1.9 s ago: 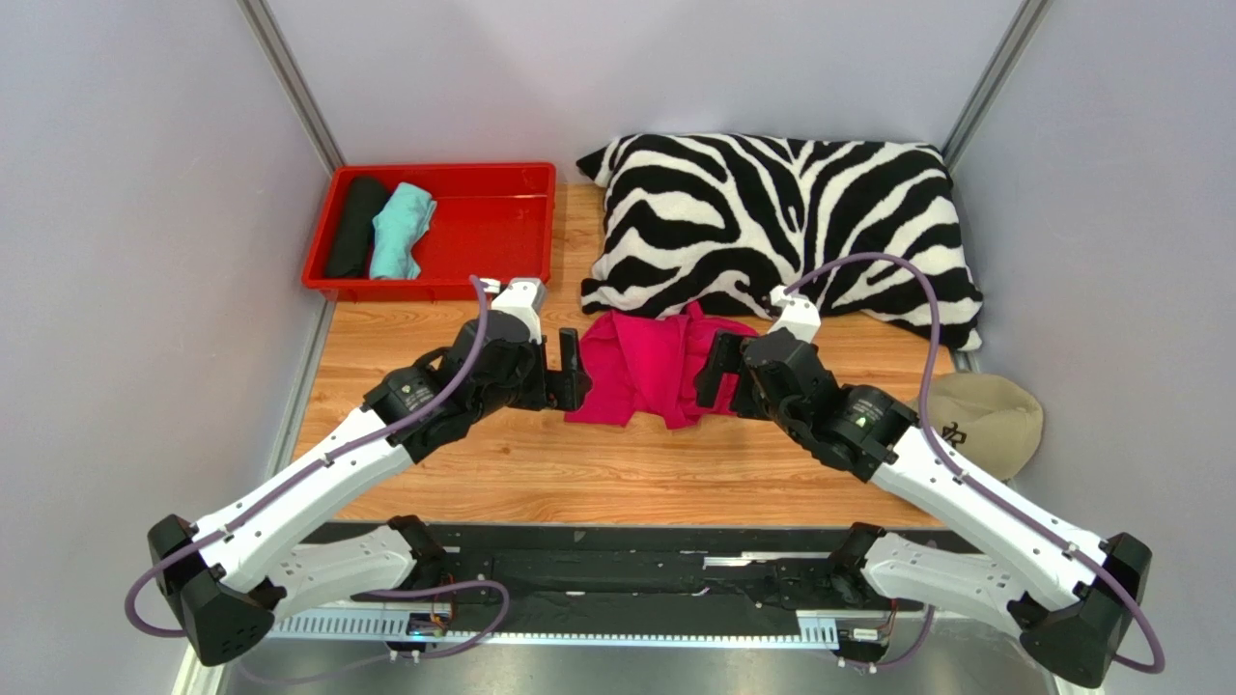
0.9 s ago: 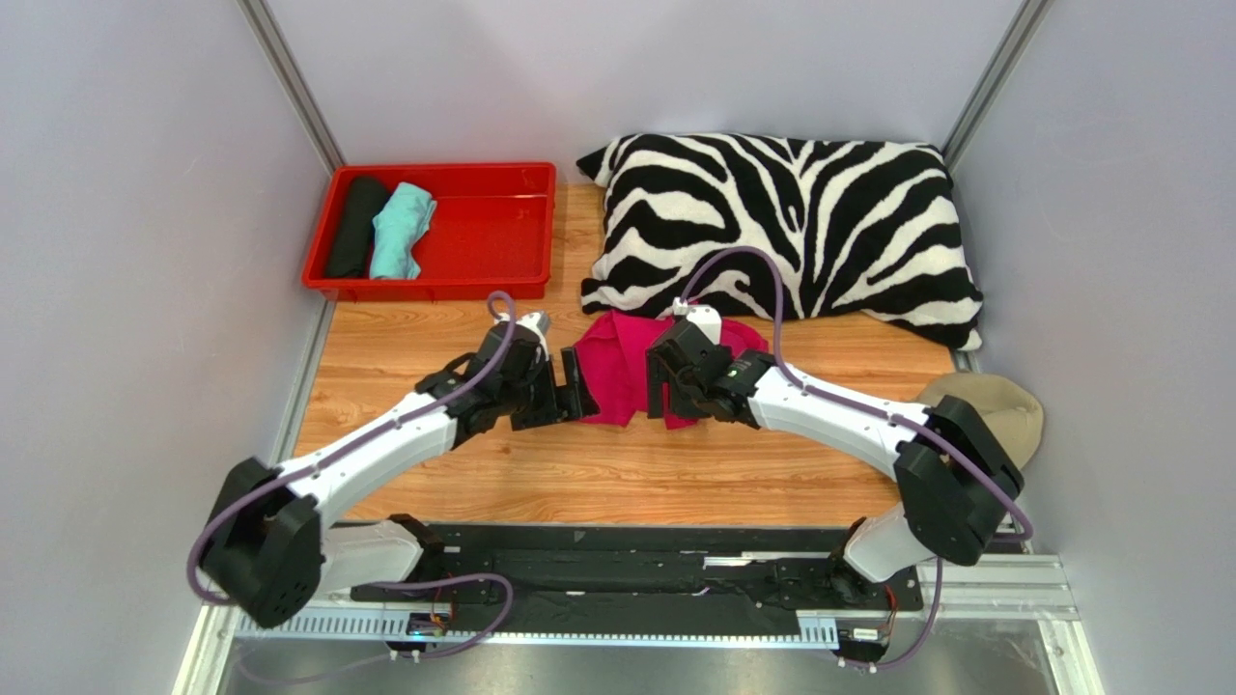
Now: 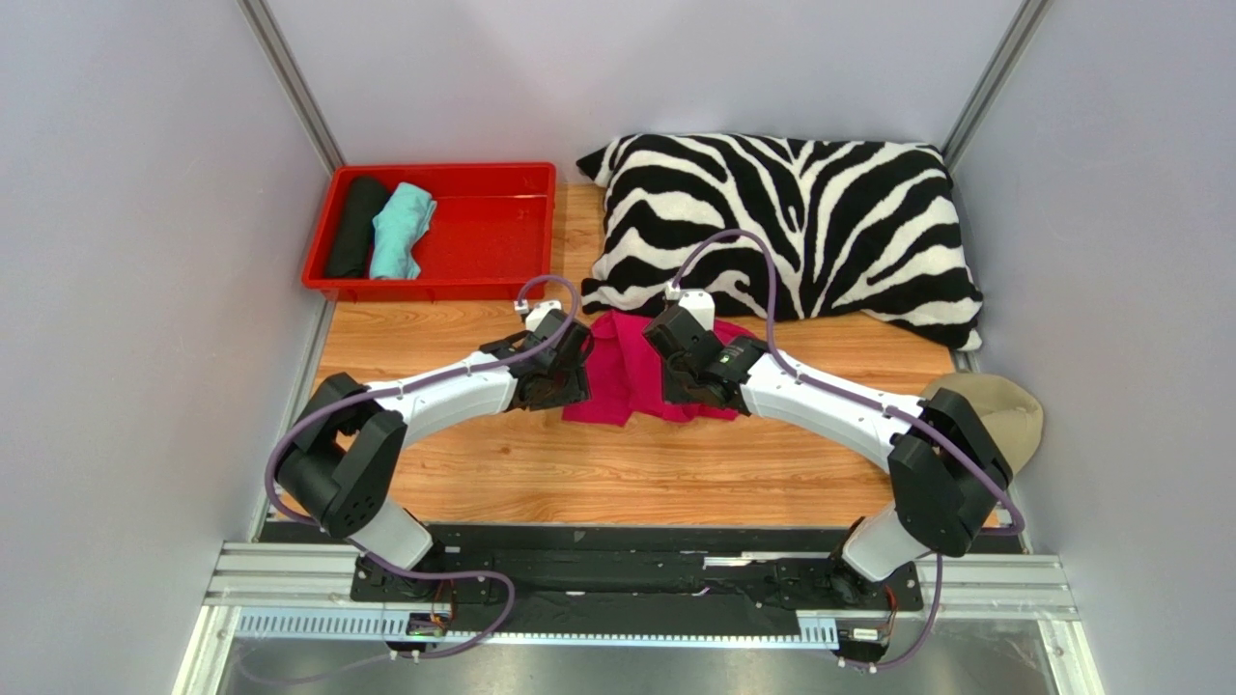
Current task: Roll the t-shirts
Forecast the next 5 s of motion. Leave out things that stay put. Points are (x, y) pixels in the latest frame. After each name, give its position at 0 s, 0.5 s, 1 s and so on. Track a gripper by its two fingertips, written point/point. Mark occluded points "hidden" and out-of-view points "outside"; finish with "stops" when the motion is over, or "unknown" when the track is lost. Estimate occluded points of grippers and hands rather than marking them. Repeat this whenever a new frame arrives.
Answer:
magenta t-shirt: (661, 367) (664, 353) (679, 317) (553, 304) (662, 267) (704, 268) (695, 282) (695, 282) (695, 278) (695, 271) (672, 237)
robot's left gripper: (556, 398)/(582, 393) (560, 382)/(560, 382) (433, 249)/(433, 249) (327, 141)/(327, 141) (442, 154)/(442, 154) (497, 225)/(497, 225) (501, 275)/(501, 275) (507, 274)/(507, 274) (511, 266)/(511, 266) (508, 265)/(508, 265) (462, 221)/(462, 221)
robot's right gripper: (675, 388)/(675, 388) (684, 354)/(684, 354) (778, 237)/(778, 237) (748, 225)/(748, 225) (848, 194)/(848, 194) (709, 134)/(743, 141) (757, 307)/(792, 321) (748, 359)/(774, 375) (753, 356)/(773, 371) (760, 361)/(760, 361) (874, 196)/(874, 196)

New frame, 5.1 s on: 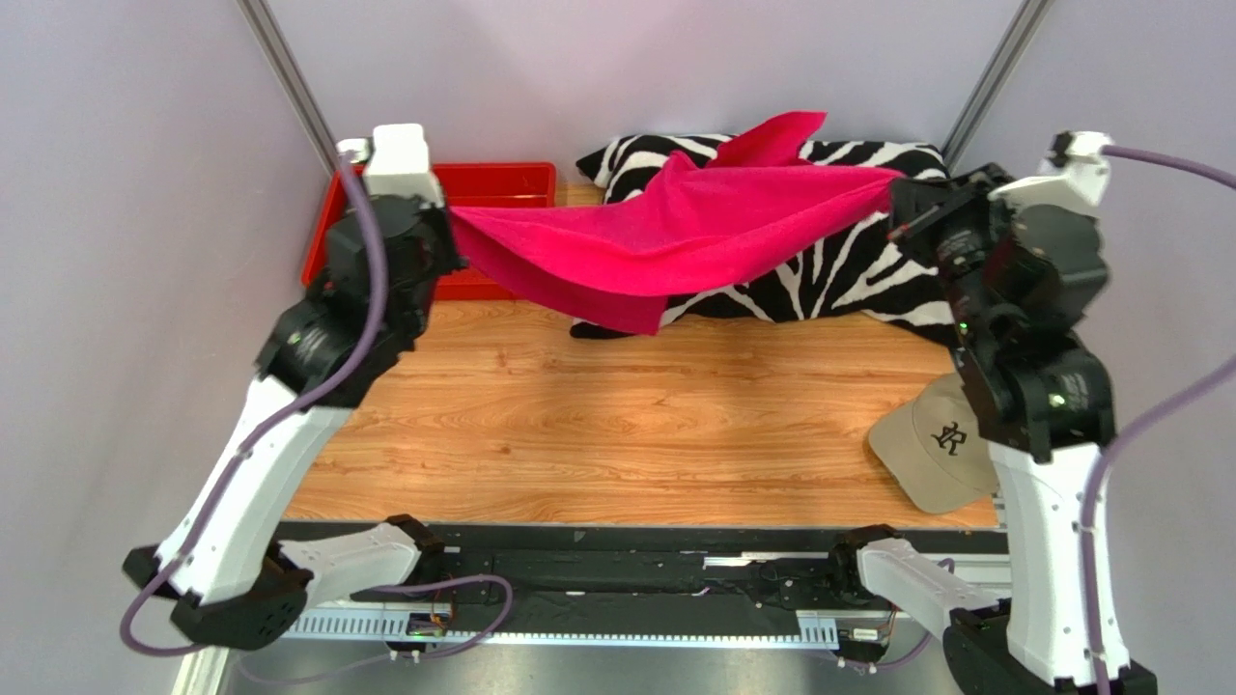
magenta t-shirt: (664, 228) (760, 327) (679, 349) (680, 191) (671, 232) (658, 181) (670, 178) (691, 280) (653, 339) (652, 352) (656, 356)
robot's left gripper: (439, 210)/(439, 210) (354, 204)/(354, 204) (439, 180)/(439, 180) (366, 106)/(366, 106) (354, 101)/(354, 101) (395, 6)/(395, 6) (350, 2)/(350, 2) (458, 341)/(458, 341) (457, 442)/(457, 442) (440, 442)/(440, 442) (463, 457)/(463, 457)
robot's right gripper: (903, 183)/(903, 183) (1051, 177)/(1051, 177) (905, 158)/(905, 158) (955, 76)/(955, 76) (961, 61)/(961, 61) outside outside (809, 350)/(809, 350) (798, 458)/(798, 458) (827, 448)/(827, 448) (853, 455)/(853, 455)

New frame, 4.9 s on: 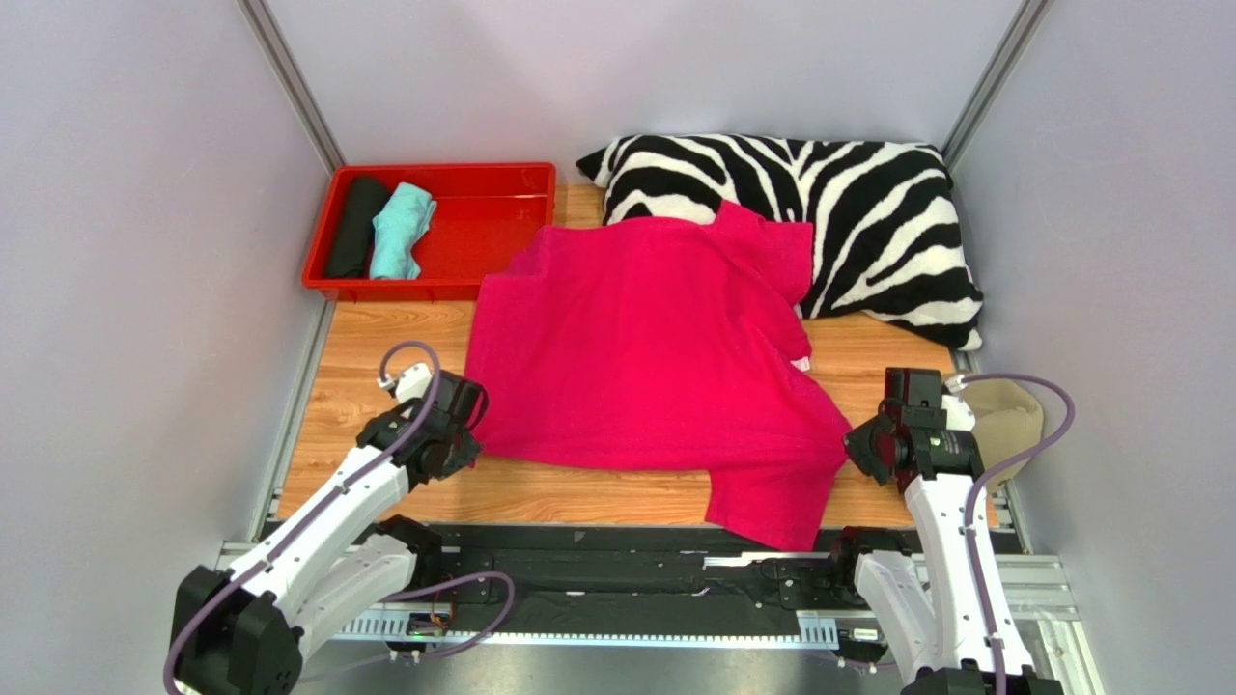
magenta t-shirt: (655, 357) (662, 349) (663, 338) (661, 330) (661, 326) (661, 324) (661, 324) (661, 324) (655, 328) (648, 356) (637, 384)
robot's left gripper: (461, 454)/(461, 454) (465, 408)/(465, 408) (480, 372)/(480, 372) (487, 356)/(487, 356) (486, 349)/(486, 349) (460, 347)/(491, 336) (464, 418)/(489, 399) (469, 404)/(481, 392) (455, 405)/(455, 405) (434, 446)/(434, 446) (421, 454)/(421, 454)
robot's right gripper: (851, 452)/(851, 452) (841, 434)/(841, 434) (825, 385)/(825, 385) (831, 371)/(831, 371) (834, 358)/(834, 358) (819, 344)/(833, 360) (755, 334)/(782, 345) (753, 350)/(777, 360) (755, 373)/(778, 383) (758, 402)/(778, 417) (780, 436)/(802, 455)

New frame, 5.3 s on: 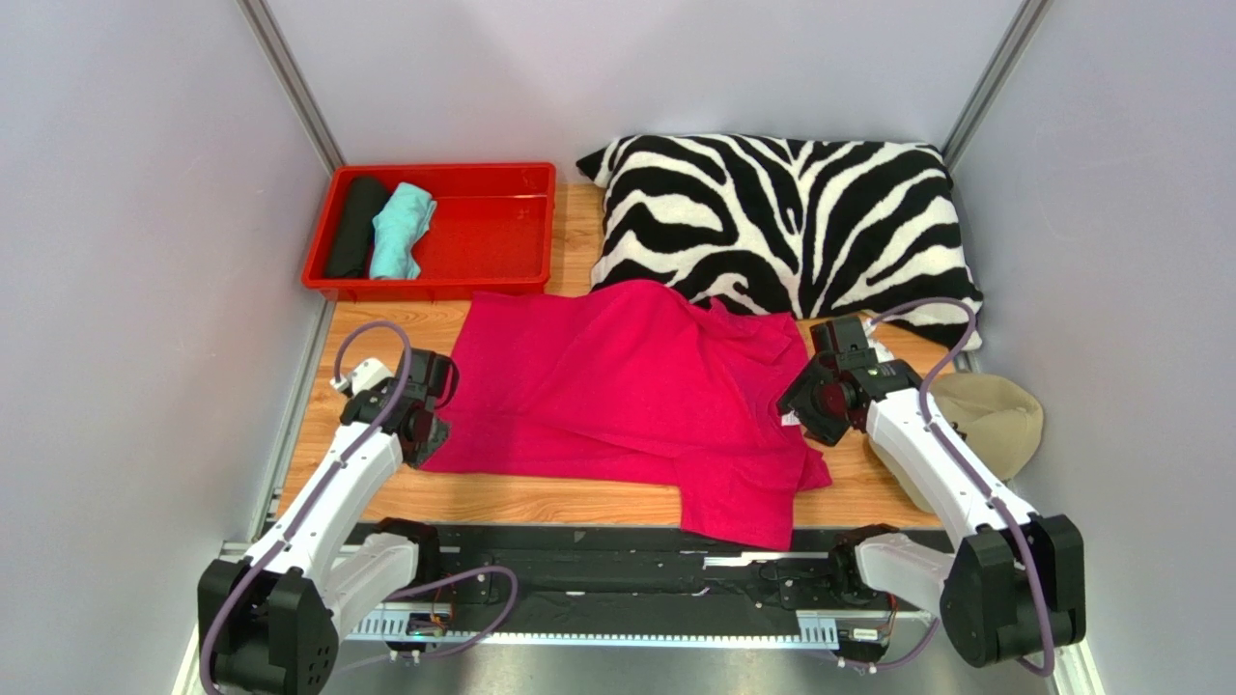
robot's left gripper: (419, 450)/(426, 443) (477, 357)/(478, 357) (488, 348)/(488, 348) (467, 356)/(467, 356) (454, 374)/(455, 373) (463, 382)/(474, 373) (454, 422)/(464, 412) (456, 420)/(467, 410) (454, 416)/(465, 405) (439, 416)/(451, 404) (425, 433)/(437, 422)
robot's right gripper: (782, 413)/(806, 431) (740, 371)/(762, 381) (751, 372)/(772, 384) (754, 376)/(774, 390) (761, 396)/(783, 410) (744, 398)/(770, 408) (770, 474)/(795, 491) (750, 523)/(776, 539) (752, 522)/(760, 528) (745, 490)/(745, 490) (739, 450)/(739, 450)

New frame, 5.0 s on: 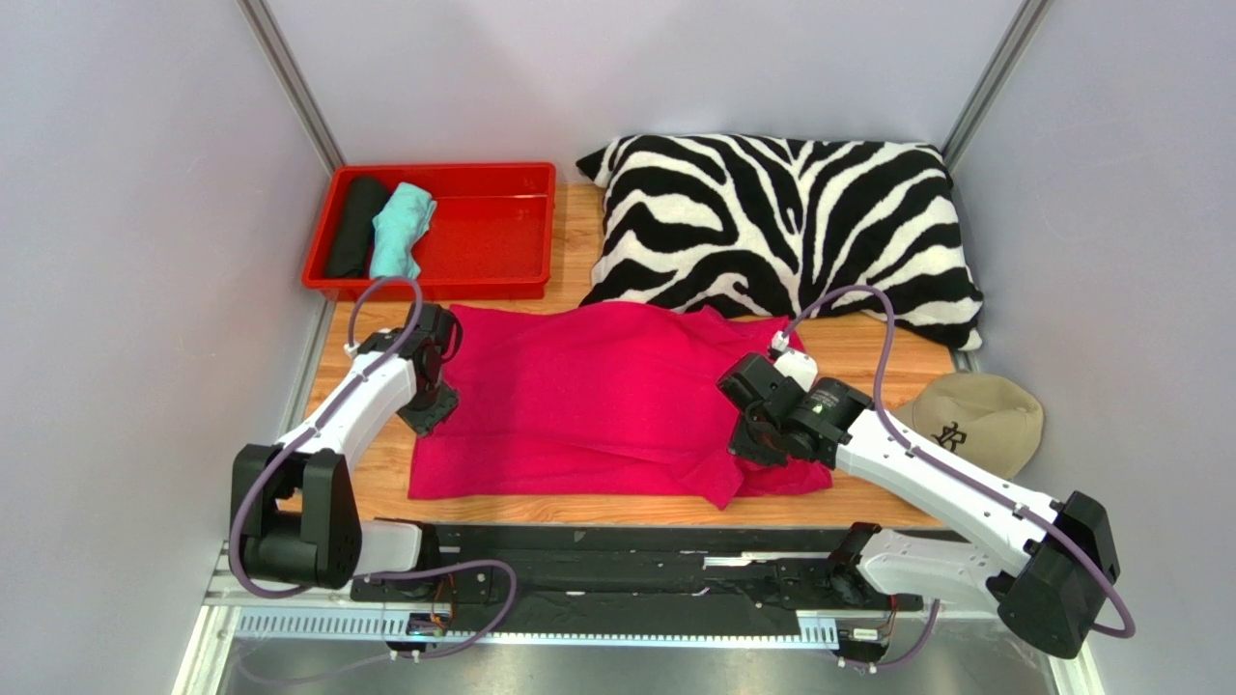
robot's left gripper: (426, 431)/(437, 420) (426, 445)/(436, 435) (426, 443)/(438, 431) (431, 441)/(435, 436) (430, 432)/(430, 432) (428, 428)/(428, 428) (430, 421)/(430, 421) (433, 416)/(433, 416) (453, 389)/(480, 376) (609, 419)/(630, 421) (633, 431)/(654, 435)
robot's right gripper: (739, 451)/(739, 451) (737, 446)/(737, 446) (737, 444)/(737, 444) (737, 443)/(737, 443) (743, 432)/(743, 432) (757, 418)/(757, 418) (766, 413)/(766, 413) (768, 413)/(768, 413) (735, 391)/(760, 396) (758, 420)/(794, 435) (737, 414)/(776, 433)

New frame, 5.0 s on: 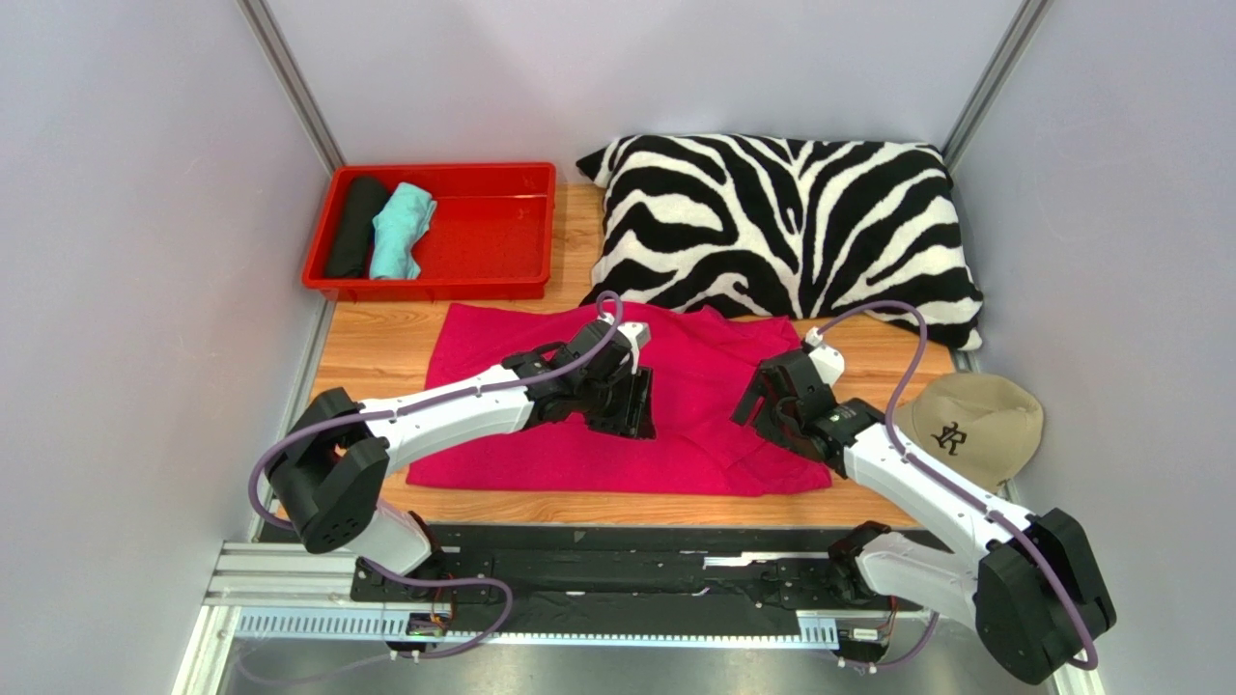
robot's left gripper: (634, 431)/(654, 435) (637, 425)/(657, 429) (637, 422)/(657, 426) (640, 415)/(661, 419) (597, 366)/(618, 366) (544, 344)/(565, 338) (467, 321)/(481, 313) (454, 304)/(470, 302) (455, 313)/(473, 312) (453, 317)/(477, 315) (463, 323)/(483, 318)
robot's right gripper: (737, 414)/(776, 433) (726, 402)/(765, 421) (694, 359)/(733, 375) (733, 327)/(764, 342) (785, 343)/(799, 352) (782, 353)/(790, 358) (790, 339)/(790, 339) (794, 319)/(794, 319) stops

